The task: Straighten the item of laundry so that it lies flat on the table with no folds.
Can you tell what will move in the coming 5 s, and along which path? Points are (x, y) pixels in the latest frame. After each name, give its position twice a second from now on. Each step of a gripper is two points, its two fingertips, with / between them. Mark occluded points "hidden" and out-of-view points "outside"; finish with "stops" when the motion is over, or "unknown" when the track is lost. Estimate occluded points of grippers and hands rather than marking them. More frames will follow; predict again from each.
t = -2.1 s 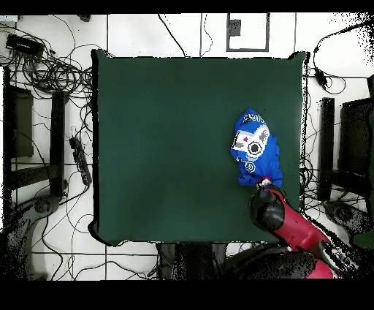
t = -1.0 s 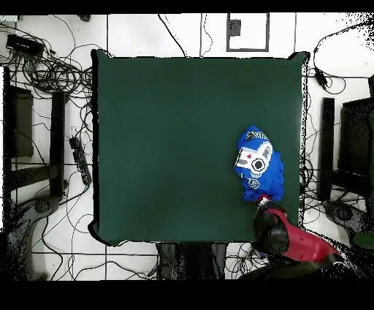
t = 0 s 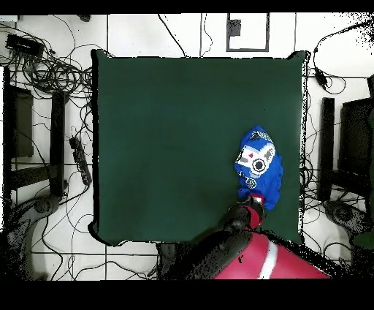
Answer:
blue printed T-shirt: (259, 168) (251, 188) (241, 201) (238, 203) (240, 203) (241, 204) (242, 205) (247, 211) (253, 221) (272, 233) (277, 232)
gripper: (264, 202)/(264, 202) (235, 216)/(235, 216) (211, 239)/(211, 239) (222, 239)/(222, 239) (251, 227)/(251, 227) (246, 233)/(246, 233) (252, 245)/(252, 245) (265, 246)/(265, 246) (279, 256)/(279, 256) (296, 264)/(296, 264) (318, 268)/(318, 268)

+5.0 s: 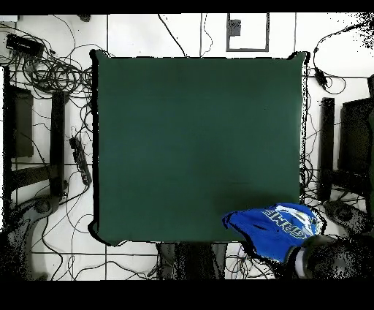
blue printed T-shirt: (277, 232) (310, 235) (340, 225) (346, 189) (331, 173) (324, 188) (336, 212) (355, 234) (359, 239) (349, 244) (334, 239)
gripper: (318, 268)/(318, 268) (358, 271)/(358, 271) outside outside (368, 191)/(368, 191) (368, 214)/(368, 214) outside outside outside outside outside

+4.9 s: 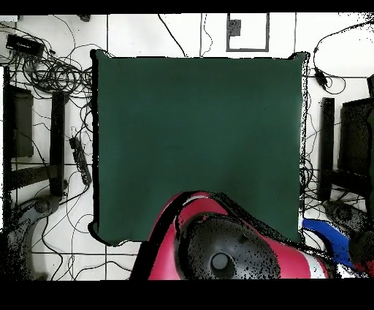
blue printed T-shirt: (337, 241) (326, 231) (326, 224) (318, 222) hidden (303, 222) (297, 221) (291, 218) (279, 214) (267, 209) (254, 203)
gripper: outside outside outside (357, 253)/(357, 253) (323, 239)/(323, 239) (306, 231)/(306, 231) (281, 218)/(281, 218) (253, 208)/(253, 208) (229, 208)/(229, 208) (214, 201)/(214, 201) (203, 194)/(203, 194)

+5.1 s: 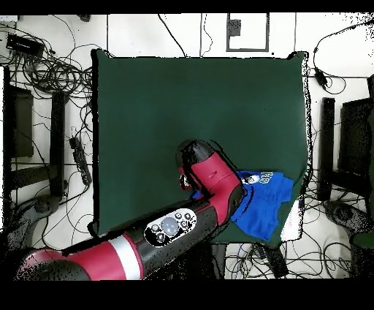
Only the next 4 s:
blue printed T-shirt: (251, 201) (235, 198) (221, 200) (207, 205) (203, 205) stops
gripper: (199, 192)/(199, 192) (184, 193)/(184, 193) (171, 210)/(171, 210) (156, 237)/(153, 237) (160, 254)/(149, 254) (172, 258)/(162, 257) (246, 269)/(234, 267) (299, 290)/(284, 290) (304, 278)/(290, 280)

